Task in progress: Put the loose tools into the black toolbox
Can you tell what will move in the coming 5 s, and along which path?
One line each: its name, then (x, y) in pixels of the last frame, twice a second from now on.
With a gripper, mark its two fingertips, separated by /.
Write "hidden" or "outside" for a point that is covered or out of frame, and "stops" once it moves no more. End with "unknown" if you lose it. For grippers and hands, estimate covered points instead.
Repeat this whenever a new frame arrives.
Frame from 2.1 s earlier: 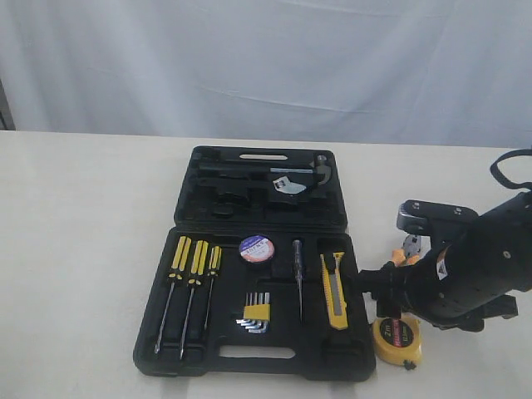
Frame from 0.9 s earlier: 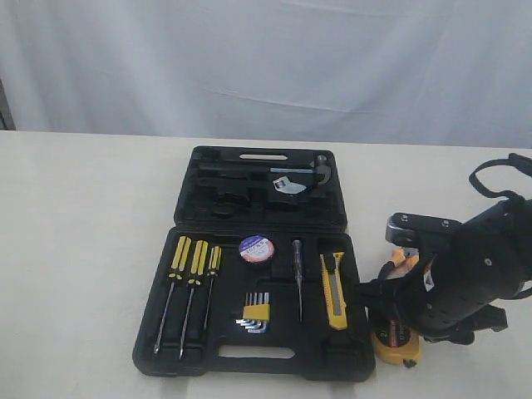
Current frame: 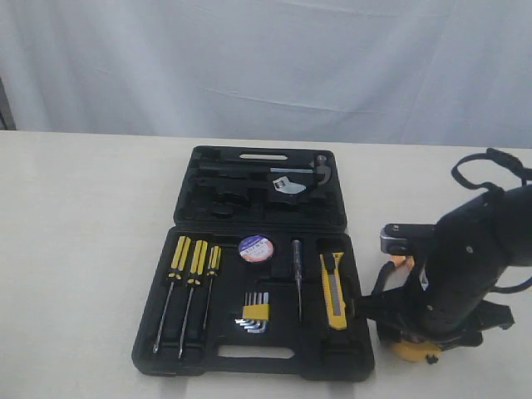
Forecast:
yellow tape measure: (415, 337) (405, 211) (372, 205) (338, 199) (319, 199) (315, 203) (319, 210) (322, 217) stops
open black toolbox: (256, 265) (256, 265) (256, 265) (256, 265) (256, 265) (255, 264) (253, 272) (252, 277) stops
robot's right gripper: (386, 336)/(438, 339) (375, 212)/(428, 212) (323, 151)/(367, 150) (306, 193)/(343, 190) (301, 200)/(338, 199) (292, 206)/(328, 208) (297, 215)/(335, 215) (300, 221)/(342, 220) (293, 221)/(337, 218) (306, 212)/(351, 207) (327, 183)/(328, 183)

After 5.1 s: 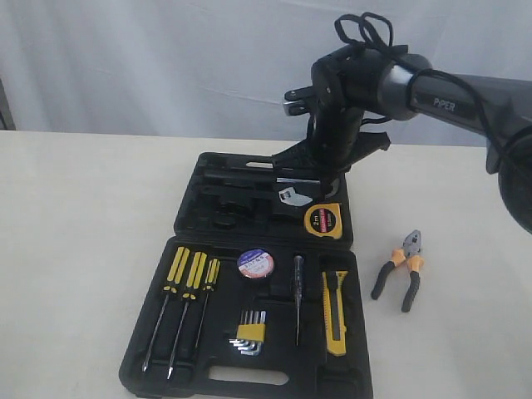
robot's right gripper: (325, 179)/(325, 179) (324, 198)/(324, 198) (326, 205)/(326, 205) (328, 190)/(328, 190) (327, 214)/(327, 214) (323, 208)/(323, 208) (338, 199)/(339, 199) (325, 205)/(325, 205) (337, 212)/(338, 212) (334, 211)/(334, 211) (326, 214)/(326, 214)

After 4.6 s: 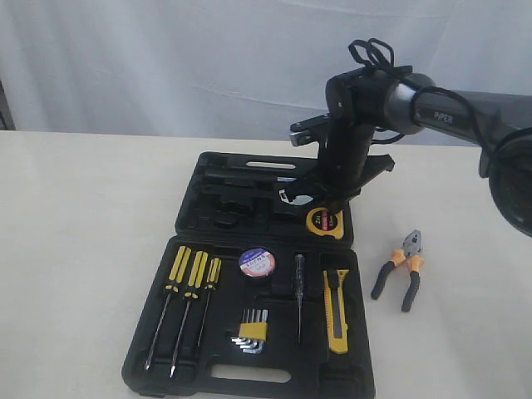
robot's right gripper: (332, 210)/(332, 210) (326, 216)/(326, 216) (324, 217)/(324, 217) (333, 176)/(333, 176) (378, 174)/(378, 174) (419, 215)/(419, 215) (420, 235)/(430, 235) (381, 237)/(431, 247) (381, 244)/(429, 256) (390, 253)/(426, 261) (396, 259)/(432, 266)

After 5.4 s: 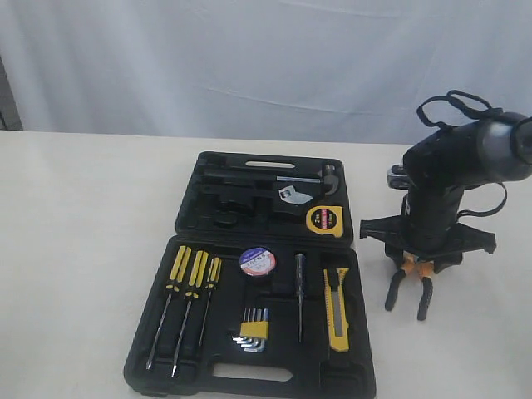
orange and black pliers: (414, 277) (346, 217) (240, 176) (224, 188) (207, 200) (250, 195) (244, 194) (224, 193) (235, 194) (220, 181) (217, 194)
robot's right gripper: (400, 261)/(438, 265) (362, 200)/(400, 207) (219, 147)/(249, 165) (205, 169)/(229, 190) (206, 177)/(232, 195) (242, 175)/(276, 178) (250, 184)/(284, 182) (188, 163)/(221, 181) (232, 172)/(261, 191) (221, 165)/(245, 190) (216, 180)/(240, 204)

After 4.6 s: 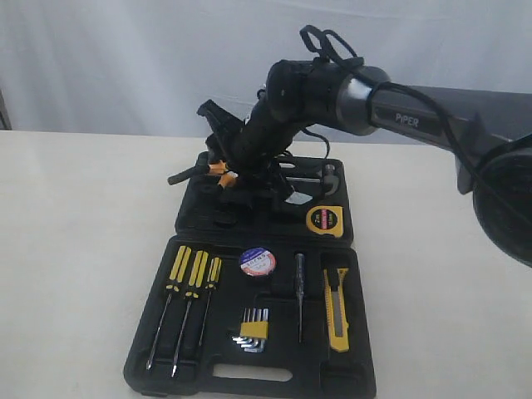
orange and black pliers: (215, 177) (218, 199) (217, 197) (224, 205) (232, 210) (237, 211) (236, 208) (235, 207) (236, 208) (237, 211) (238, 215)
robot's right gripper: (215, 159)/(238, 185) (216, 181)/(240, 204) (220, 174)/(237, 203) (230, 192)/(243, 221) (242, 196)/(248, 226) (250, 191)/(260, 221) (246, 187)/(257, 216) (246, 186)/(256, 215) (247, 185)/(258, 214) (245, 180)/(259, 216) (238, 181)/(248, 218)

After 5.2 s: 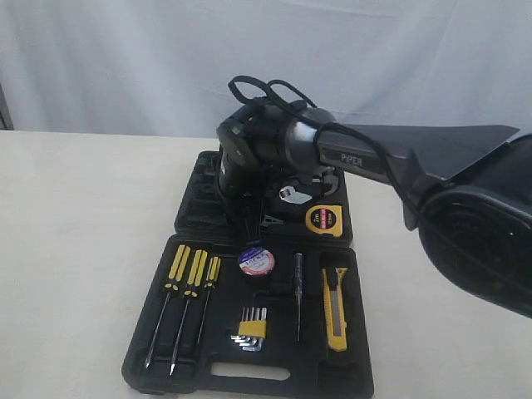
robot's right gripper: (230, 182)/(240, 220) (227, 165)/(237, 204) (204, 178)/(204, 179) (210, 201)/(211, 202) (206, 221)/(206, 222) (236, 200)/(236, 200) (260, 206)/(260, 206) (266, 219)/(267, 220) (286, 189)/(286, 189) (385, 116)/(385, 117) (470, 67)/(470, 67)

